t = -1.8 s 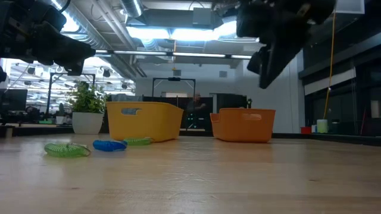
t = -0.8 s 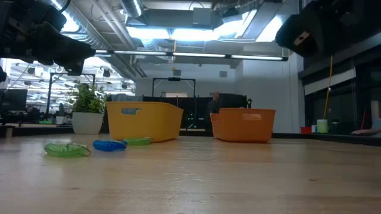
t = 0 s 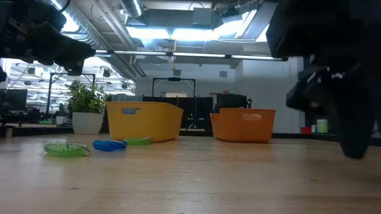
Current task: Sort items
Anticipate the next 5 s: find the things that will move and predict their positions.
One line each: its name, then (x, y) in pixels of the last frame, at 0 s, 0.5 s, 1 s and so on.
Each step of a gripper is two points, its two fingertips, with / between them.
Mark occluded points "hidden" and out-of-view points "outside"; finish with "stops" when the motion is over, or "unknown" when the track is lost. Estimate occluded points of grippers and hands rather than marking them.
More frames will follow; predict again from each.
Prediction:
blue spiral wrist coil: hidden hidden (377, 163) (299, 153) (234, 135) (220, 88) (206, 40) (192, 38) (172, 38) (166, 42) (161, 49)
robot's right gripper: (376, 151)/(339, 158) outside/(371, 181) (371, 185)/(359, 183) (285, 163)/(284, 162) (224, 140)/(224, 140) (204, 126)/(205, 126) (204, 42)/(204, 43) (192, 36)/(193, 37) (174, 39)/(174, 39) (172, 42)/(172, 43) (163, 51)/(163, 52)

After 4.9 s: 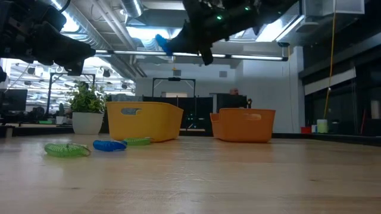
blue spiral wrist coil: (164, 45) (149, 64) (154, 74) (153, 74) hidden hidden hidden hidden hidden hidden hidden
robot's right gripper: (166, 48)/(166, 49) (155, 67)/(155, 67) (158, 74)/(159, 74) (158, 73)/(160, 74) (159, 74)/(165, 76) (168, 77)/(171, 77) (171, 69)/(172, 69) (163, 64)/(163, 65) (131, 60)/(131, 61) (115, 49)/(116, 51) (147, 54)/(149, 56)

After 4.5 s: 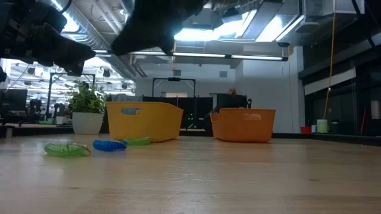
robot's left gripper: (94, 54)/(90, 51) (94, 54)/(90, 51) (94, 54)/(90, 51) (94, 54)/(90, 51) (94, 54)/(90, 51) (94, 54)/(90, 51) (94, 54)/(90, 51) (94, 51)/(90, 47) (88, 0)/outside (100, 14)/(94, 6) (113, 33)/(94, 17)
robot's right gripper: (115, 49)/(116, 51) (147, 54)/(149, 56) (186, 51)/(186, 54) (263, 15)/(258, 21) (305, 10)/(299, 16) (315, 32)/(309, 36) (322, 53)/(316, 55) (318, 55)/(313, 57) stops

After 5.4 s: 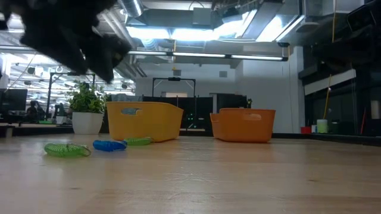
blue spiral wrist coil: (110, 146) (110, 146) (108, 146) (125, 123) (151, 80) (174, 10) (167, 20) (166, 46) (159, 70) (155, 90) (154, 98)
robot's left gripper: (110, 82)/(87, 77) (110, 132)/(92, 135) (103, 154)/(84, 159) (99, 152)/(97, 152) (153, 74)/(153, 74) (171, 9)/(171, 8) (168, 20)/(168, 20) (167, 45)/(167, 45) (157, 74)/(157, 74) (156, 87)/(156, 87) (156, 96)/(156, 96)

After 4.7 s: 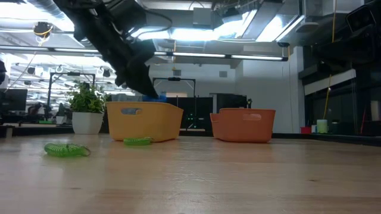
robot's left gripper: (155, 97)/(155, 97) (155, 96)/(156, 96) (152, 96)/(155, 96) (160, 76)/(161, 73) (154, 30)/(154, 30) (107, 32)/(107, 32) outside (3, 86)/(3, 86) (37, 123)/(33, 123) (63, 119)/(46, 117) (62, 138)/(40, 139)

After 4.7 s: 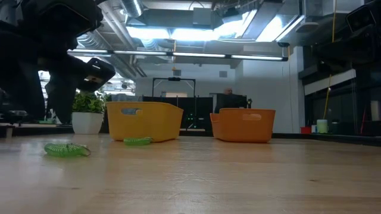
green spiral wrist coil: (67, 150) (69, 150) (70, 150) (94, 129) (150, 90) (189, 68) (208, 62) (216, 56) (219, 50) (223, 56) (229, 70)
robot's left gripper: (66, 120)/(44, 118) (62, 160)/(41, 163) (60, 156)/(55, 157) (77, 138)/(75, 138) (145, 92)/(143, 92) (194, 71)/(194, 71) (212, 64)/(211, 64) (219, 48)/(219, 48) (218, 38)/(218, 38) (225, 66)/(225, 66) (229, 70)/(229, 70)

